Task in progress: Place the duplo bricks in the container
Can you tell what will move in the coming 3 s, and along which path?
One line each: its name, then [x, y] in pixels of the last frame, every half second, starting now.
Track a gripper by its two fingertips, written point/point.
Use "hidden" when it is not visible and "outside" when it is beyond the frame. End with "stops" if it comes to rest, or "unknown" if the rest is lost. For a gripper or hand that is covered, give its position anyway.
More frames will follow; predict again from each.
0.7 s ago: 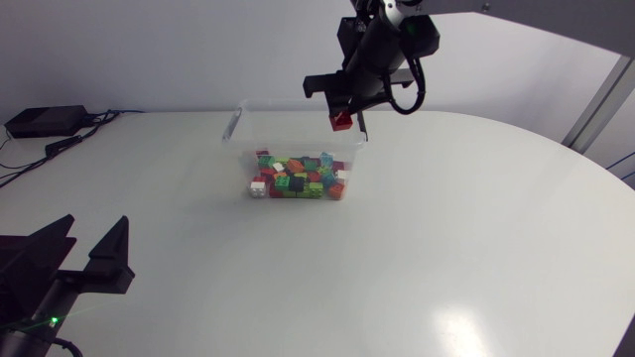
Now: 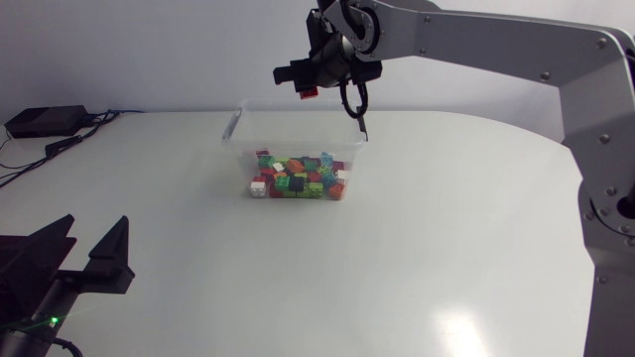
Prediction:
red duplo brick: [309, 91] [312, 178] stops
right gripper: [300, 88]/[317, 85] [314, 58]/[363, 53] [406, 85]/[462, 82] [497, 113]/[561, 111] [543, 151]/[608, 149] [519, 197]/[577, 195] [504, 216]/[558, 215]

